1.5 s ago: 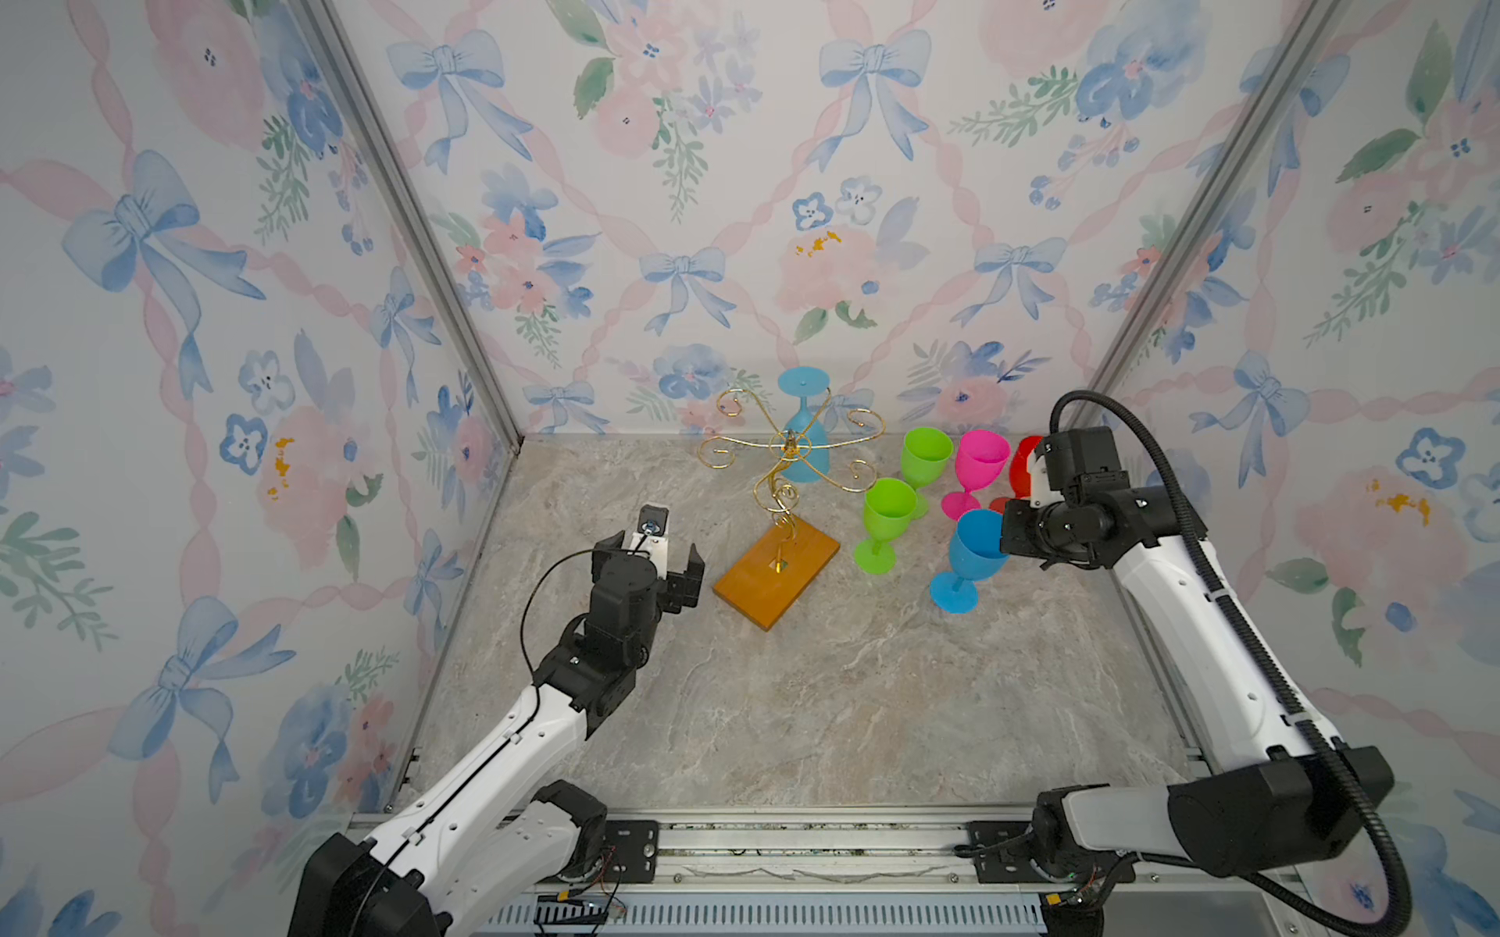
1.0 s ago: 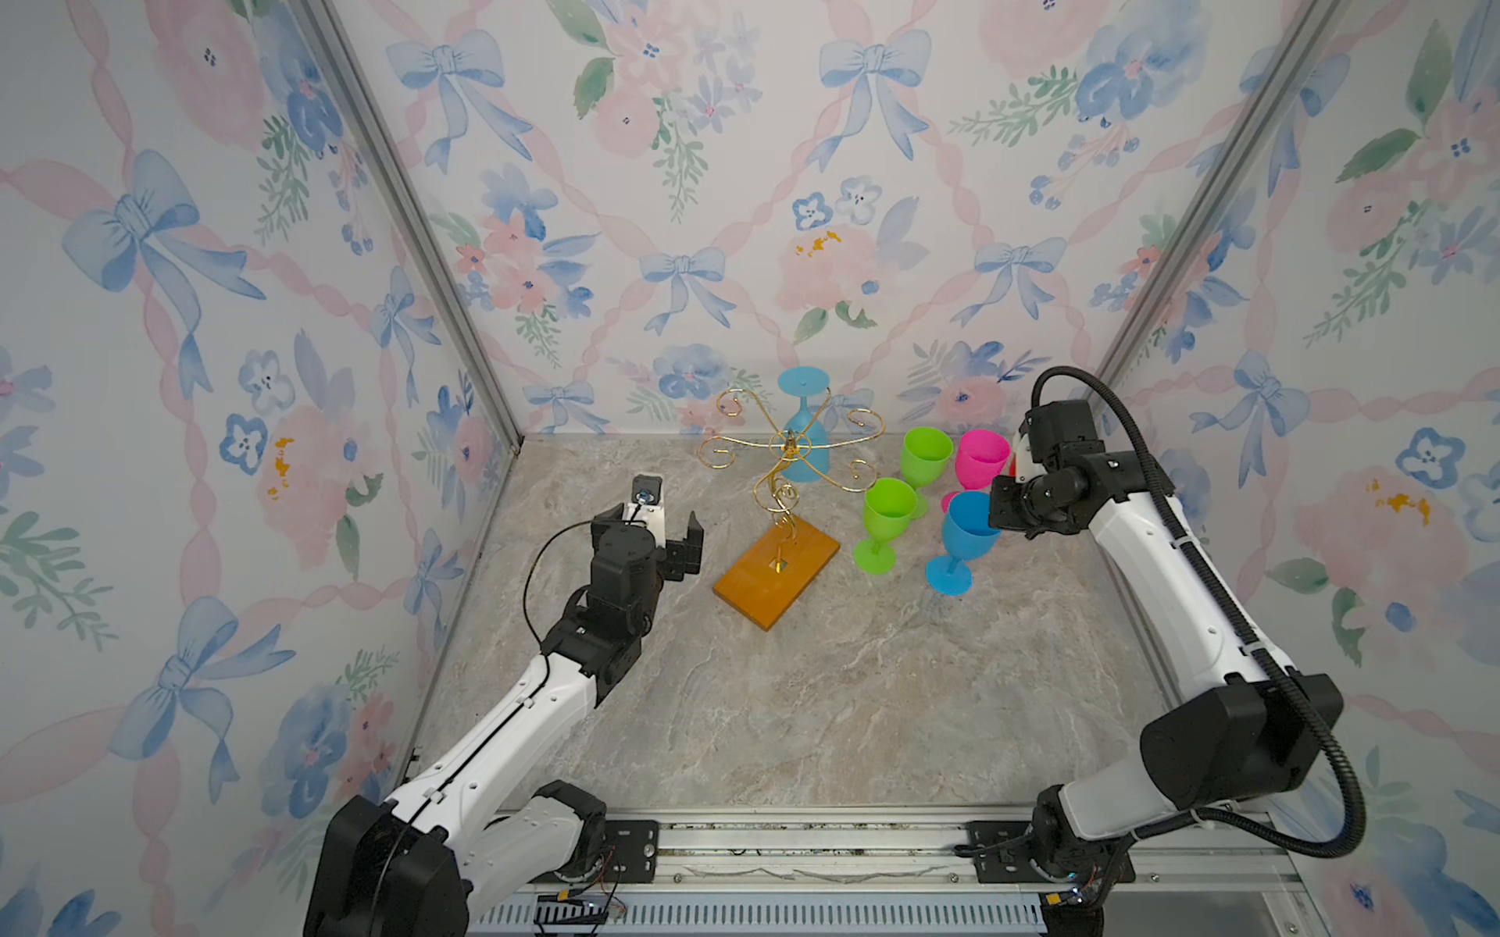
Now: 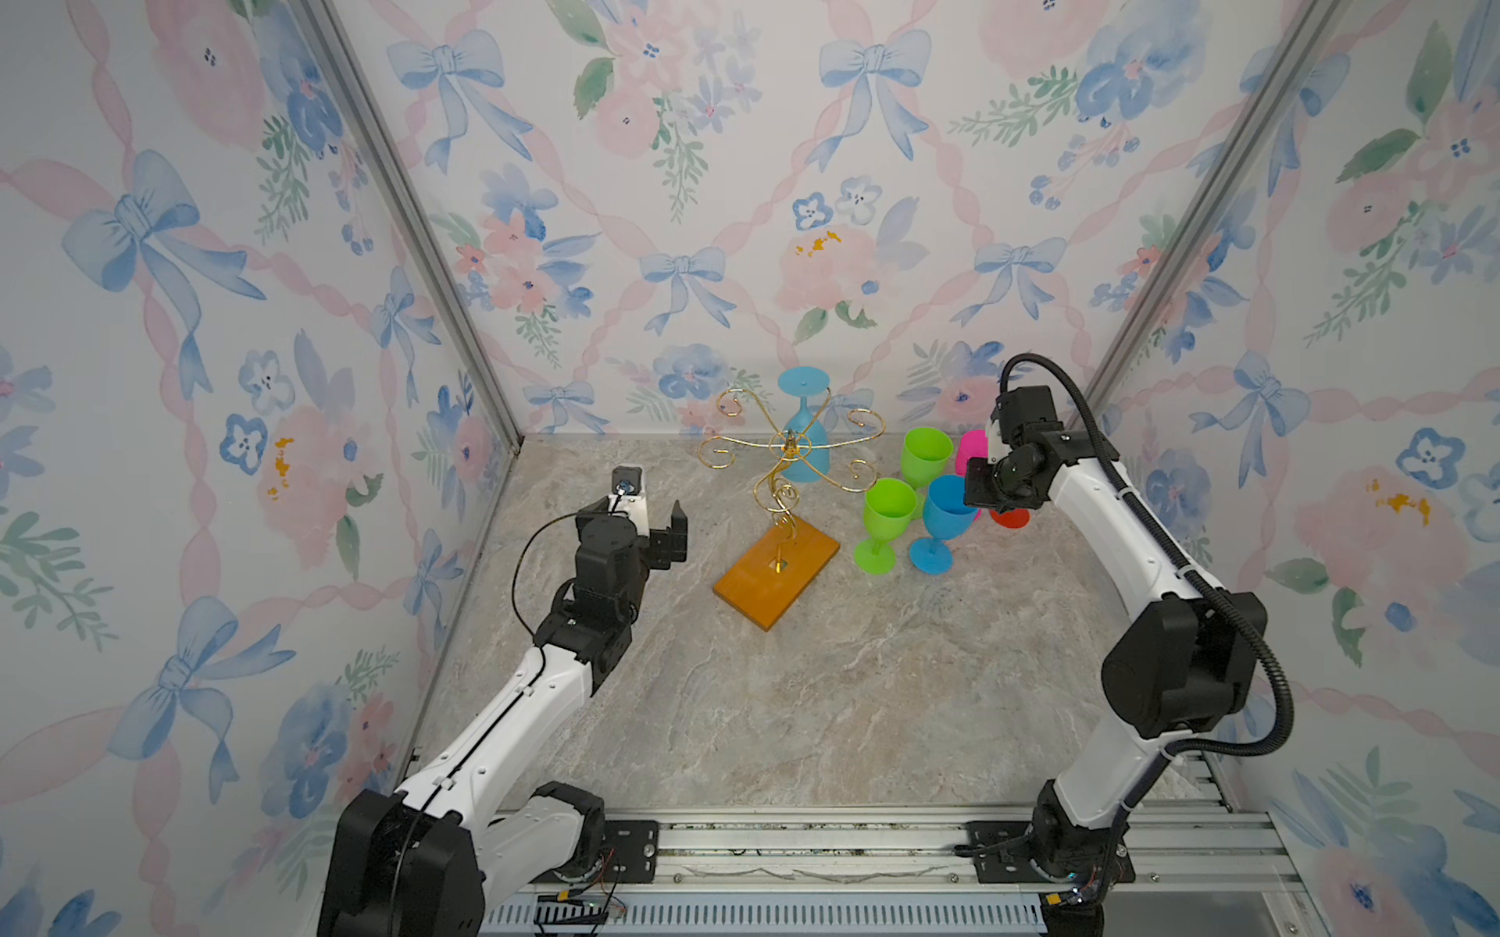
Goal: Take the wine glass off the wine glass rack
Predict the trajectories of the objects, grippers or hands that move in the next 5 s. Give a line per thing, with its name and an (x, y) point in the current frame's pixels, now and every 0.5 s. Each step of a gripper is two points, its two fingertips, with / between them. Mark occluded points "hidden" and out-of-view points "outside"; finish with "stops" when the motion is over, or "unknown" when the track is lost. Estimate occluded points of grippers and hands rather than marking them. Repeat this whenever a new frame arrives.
robot's left gripper: (609, 500)/(676, 505) (606, 501)/(672, 505) (604, 501)/(670, 505) (604, 501)/(670, 505) (603, 501)/(669, 505) (602, 499)/(668, 502) (602, 499)/(668, 502) (603, 500)/(670, 503) (606, 496)/(671, 494) (640, 454)/(691, 447) (677, 455)/(711, 444)
robot's right gripper: (981, 494)/(982, 494) (977, 491)/(978, 491) (976, 492)/(978, 492) (973, 495)/(978, 496) (964, 492)/(985, 494) (925, 411)/(959, 420) (881, 380)/(900, 398) (843, 359)/(851, 379) (839, 367)/(846, 385) (883, 379)/(895, 392) (881, 414)/(897, 424)

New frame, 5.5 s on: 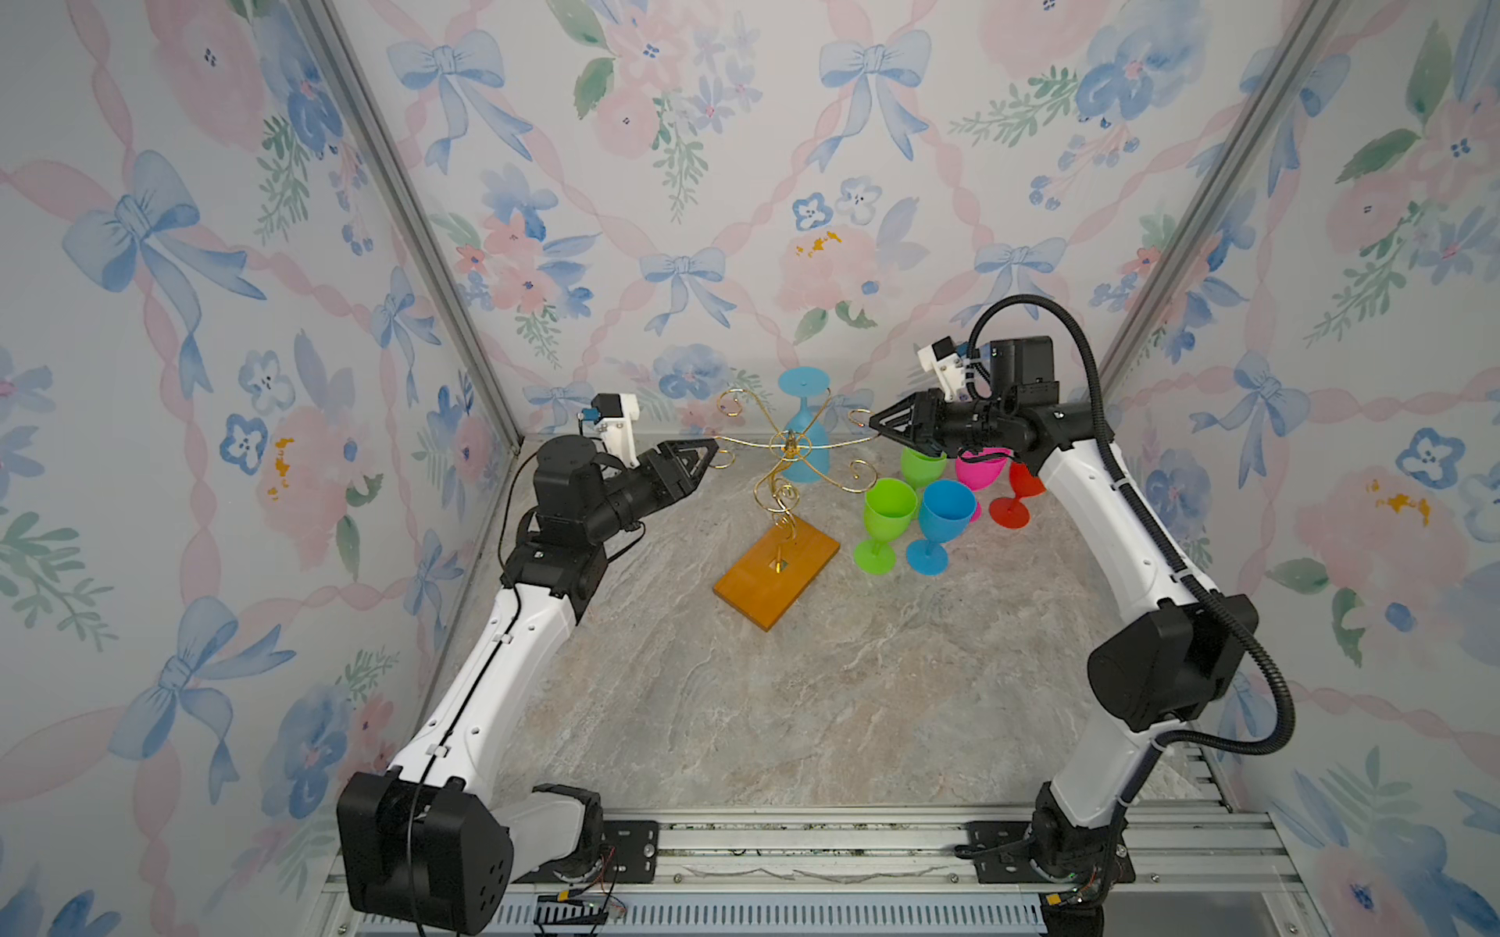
robot's left gripper: (696, 455)/(714, 445) (702, 458)/(714, 450) (710, 461)/(717, 456) (701, 450)/(703, 446) (685, 436)/(689, 432) (681, 437)/(690, 427) (655, 457)/(677, 441) (615, 502)/(660, 493) (611, 524)/(660, 519) (612, 539)/(661, 536) (611, 542)/(661, 539)
robot's right gripper: (870, 422)/(879, 429) (870, 423)/(876, 427) (872, 427)/(875, 430) (872, 434)/(874, 437) (859, 439)/(864, 444) (866, 434)/(878, 446) (885, 400)/(902, 419) (861, 395)/(874, 417) (846, 388)/(852, 402) (846, 384)/(848, 390) (846, 382)/(846, 384)

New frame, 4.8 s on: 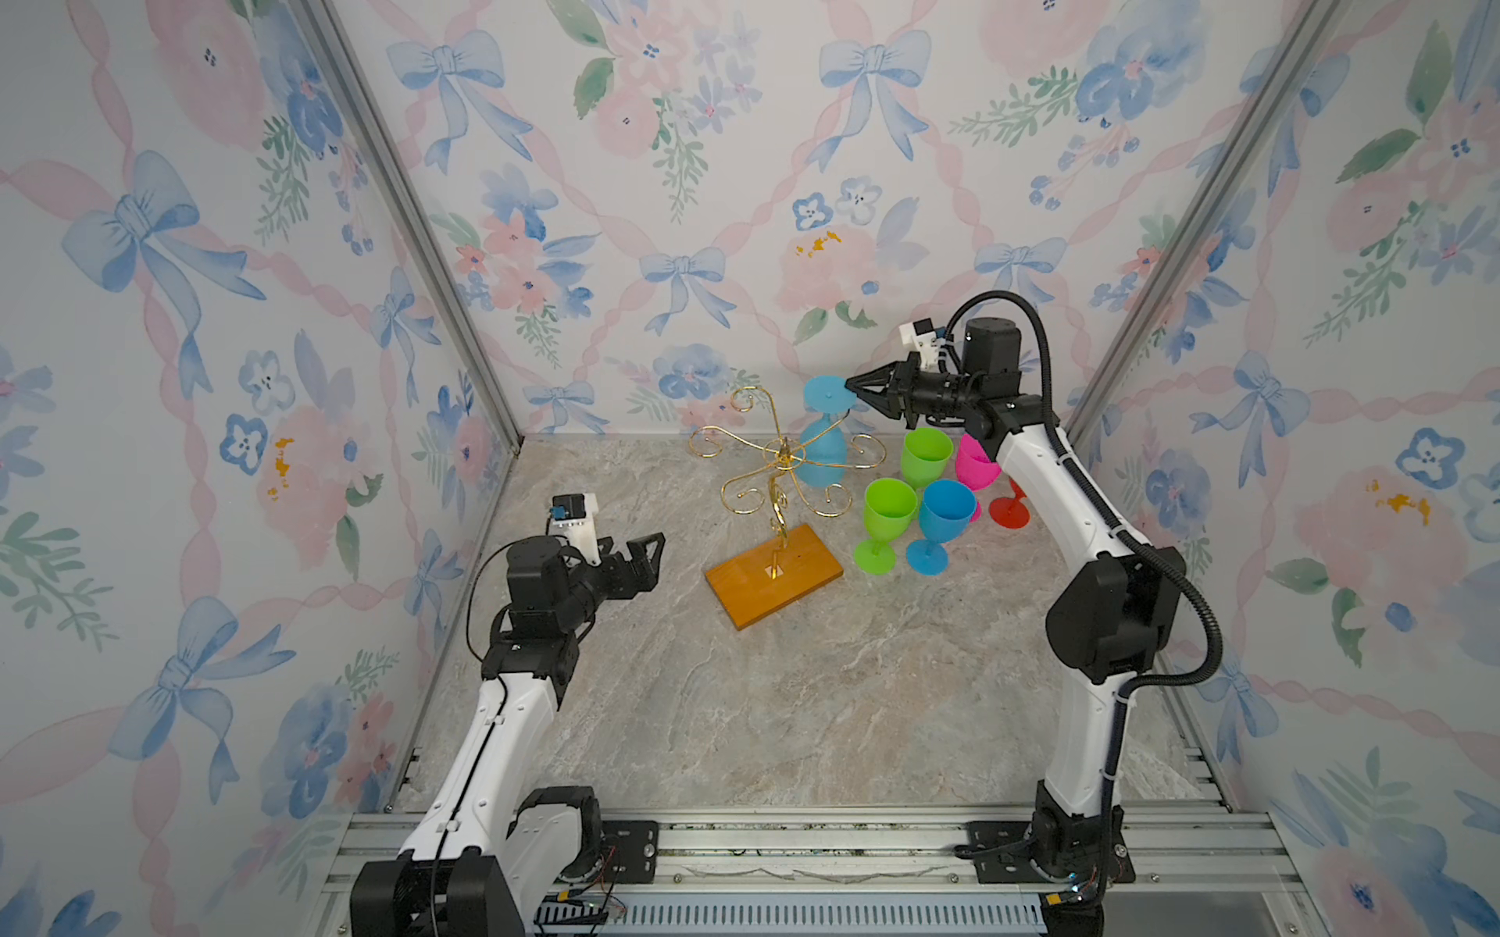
light blue wine glass: (825, 433) (827, 431) (834, 431) (818, 433) (817, 424) (828, 407) (862, 424) (912, 462) (941, 495) (937, 520) (933, 529)
robot's left gripper: (611, 542)/(661, 538) (611, 542)/(661, 538) (611, 540)/(661, 538) (611, 540)/(661, 537) (611, 540)/(661, 537) (611, 540)/(661, 537) (607, 516)/(658, 514) (657, 469)/(700, 485) (832, 502)/(862, 524) (892, 524)/(914, 541) (912, 530)/(921, 538)
robot's right gripper: (846, 383)/(847, 385) (851, 384)/(851, 385) (861, 384)/(861, 385) (844, 396)/(844, 397) (824, 376)/(824, 377) (840, 358)/(840, 359) (910, 351)/(910, 352) (969, 380)/(969, 381) (980, 479)/(980, 479) (961, 506)/(962, 505) (954, 509)/(955, 509)

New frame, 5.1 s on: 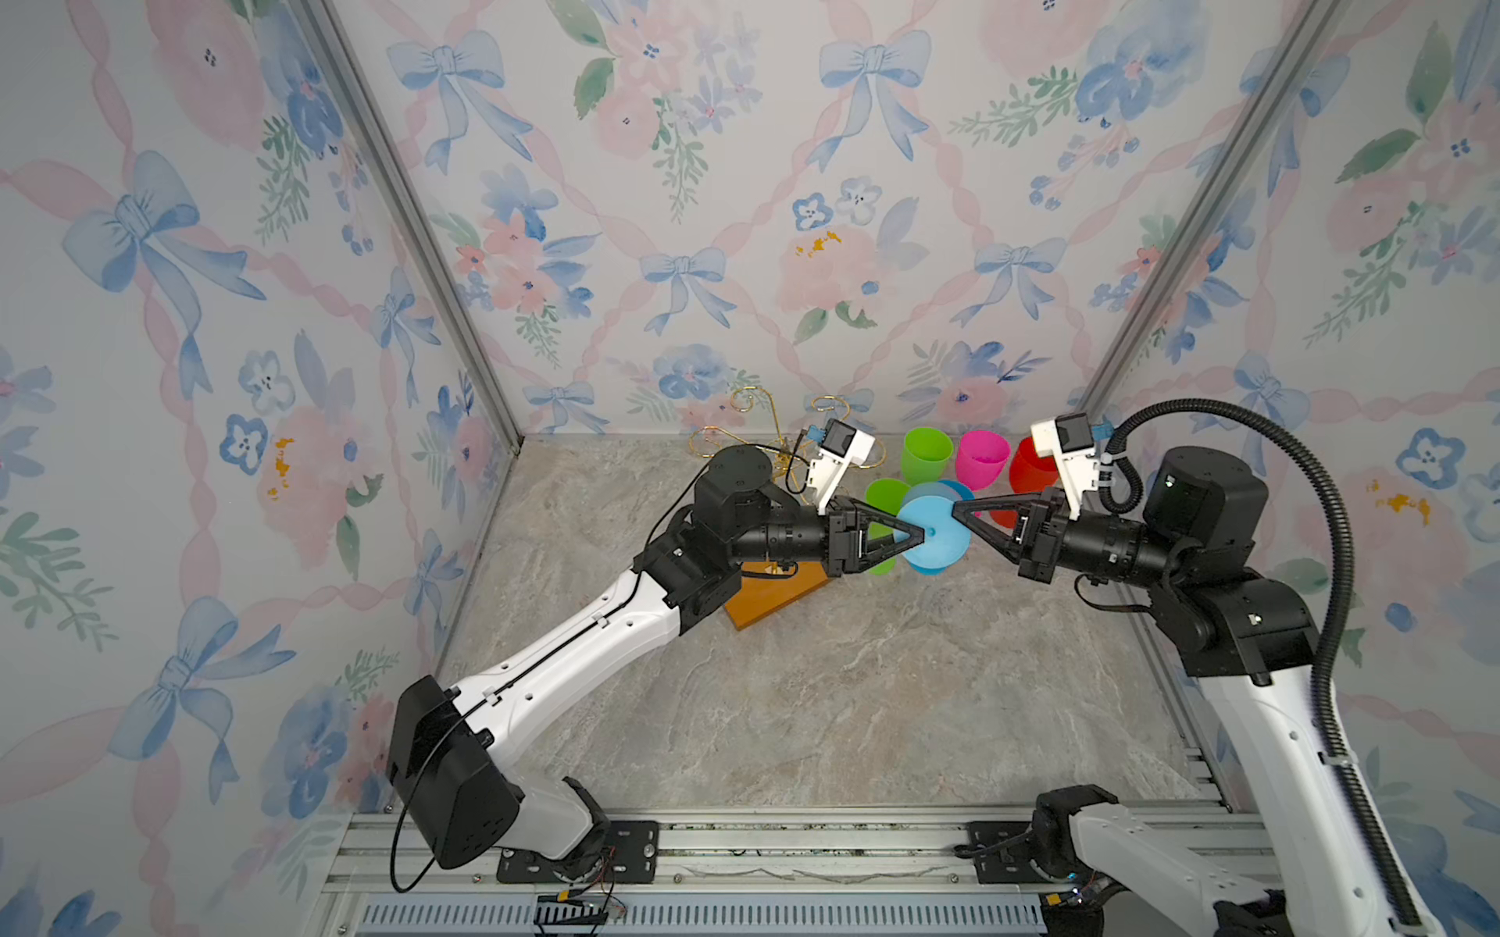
light blue wine glass: (933, 529) (933, 529) (923, 562) (900, 605) (866, 622) (837, 634) (825, 638) (822, 635) (820, 630) (885, 601) (969, 586)
robot's left gripper: (914, 530)/(922, 537) (920, 538)/(921, 539) (914, 573)/(915, 574) (897, 670)/(898, 673) (847, 698)/(847, 702) (801, 699)/(800, 701) (788, 685)/(787, 687) (781, 681)/(780, 683) (784, 676)/(777, 684) (782, 620)/(791, 672) (719, 568)/(775, 614)
robot's right gripper: (954, 509)/(955, 508) (956, 511)/(959, 508) (971, 492)/(999, 485) (967, 504)/(1003, 517) (924, 531)/(956, 544) (887, 573)/(917, 578) (863, 589)/(885, 591) (852, 597)/(865, 598) (858, 599)/(859, 600) (918, 581)/(919, 581) (1028, 577)/(1030, 578)

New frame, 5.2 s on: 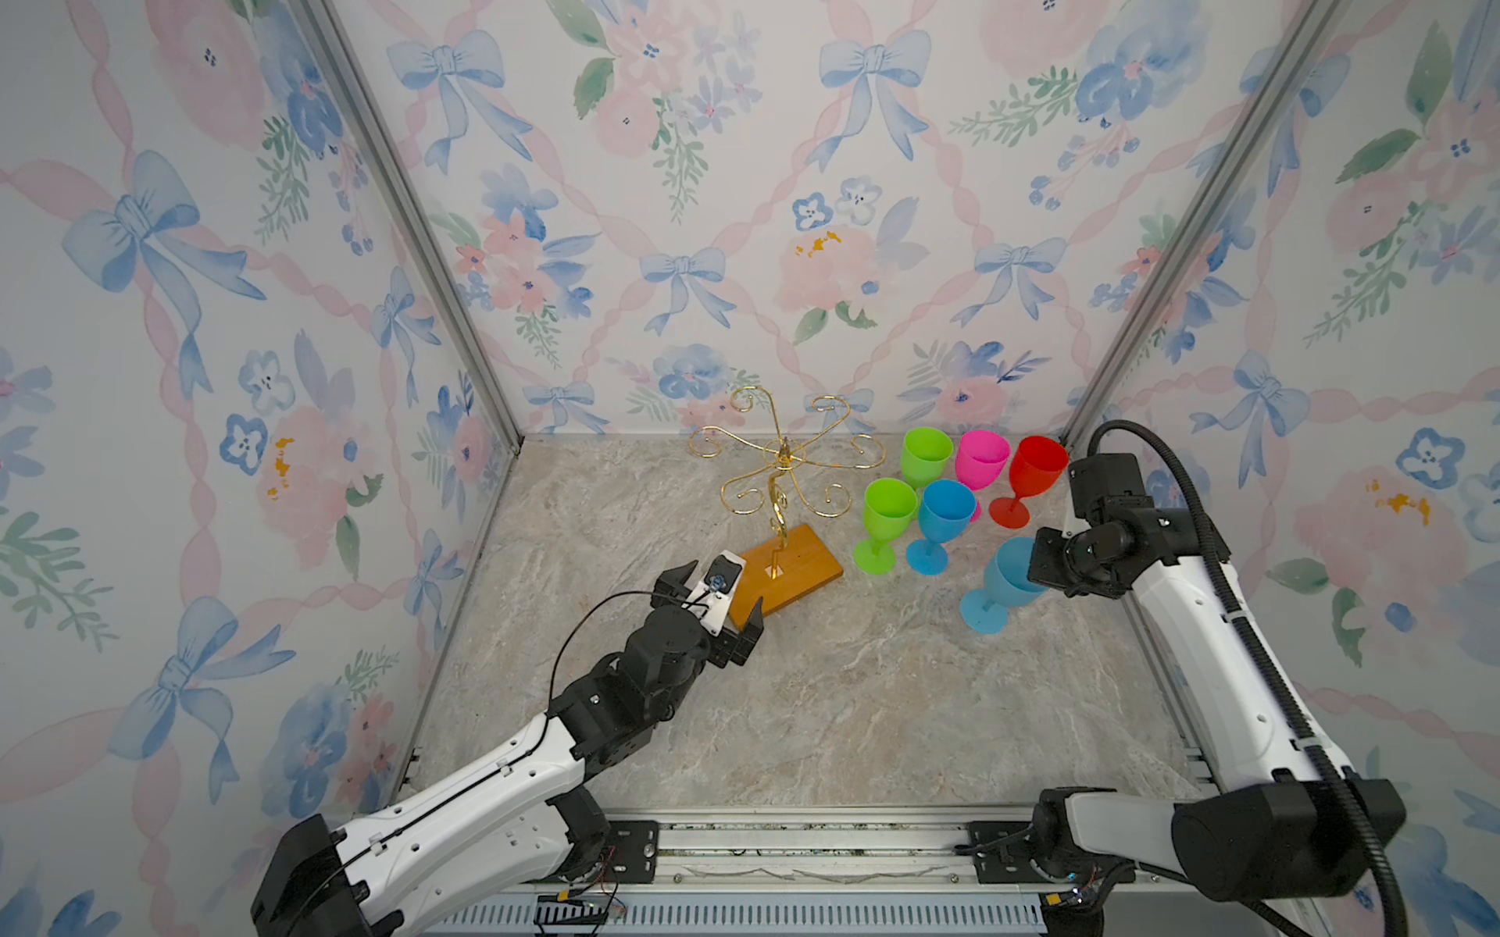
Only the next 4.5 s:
light blue wine glass: (1005, 581) (1029, 536) (1013, 519) (1005, 521) stops
robot's left gripper: (697, 564)/(758, 599) (655, 559)/(720, 576) (643, 557)/(709, 570) (641, 556)/(707, 569) (640, 557)/(706, 570) (636, 557)/(702, 568) (604, 549)/(668, 547) (593, 567)/(653, 563) (570, 582)/(630, 573) (570, 573)/(631, 564)
robot's right gripper: (1051, 572)/(1053, 573) (1070, 525)/(1071, 526) (1049, 504)/(1051, 505) (1041, 510)/(1042, 510) (1036, 510)/(1038, 511) (1028, 510)/(1040, 514) (1020, 480)/(1082, 497) (992, 560)/(1054, 569) (975, 566)/(1034, 573) (970, 562)/(1027, 566)

